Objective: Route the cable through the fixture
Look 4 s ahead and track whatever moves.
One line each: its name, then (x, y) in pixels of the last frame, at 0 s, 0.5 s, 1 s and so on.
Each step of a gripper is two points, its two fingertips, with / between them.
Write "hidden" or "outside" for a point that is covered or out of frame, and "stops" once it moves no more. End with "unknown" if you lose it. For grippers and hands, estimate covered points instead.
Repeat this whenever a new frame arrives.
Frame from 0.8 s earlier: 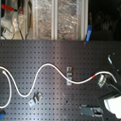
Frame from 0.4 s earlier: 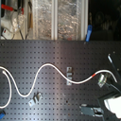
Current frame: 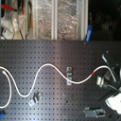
white cable with red band: (47, 80) (47, 79) (47, 79) (46, 78) (46, 78) (46, 77) (45, 77) (45, 77) (45, 76)
robot's right gripper: (112, 83)/(113, 83) (109, 80)/(109, 79) (105, 80)/(106, 78) (104, 78)/(104, 77) (103, 76)/(104, 75) (102, 74)/(103, 74) (99, 72)/(100, 72) (98, 74)/(98, 73) (95, 73)/(96, 72)

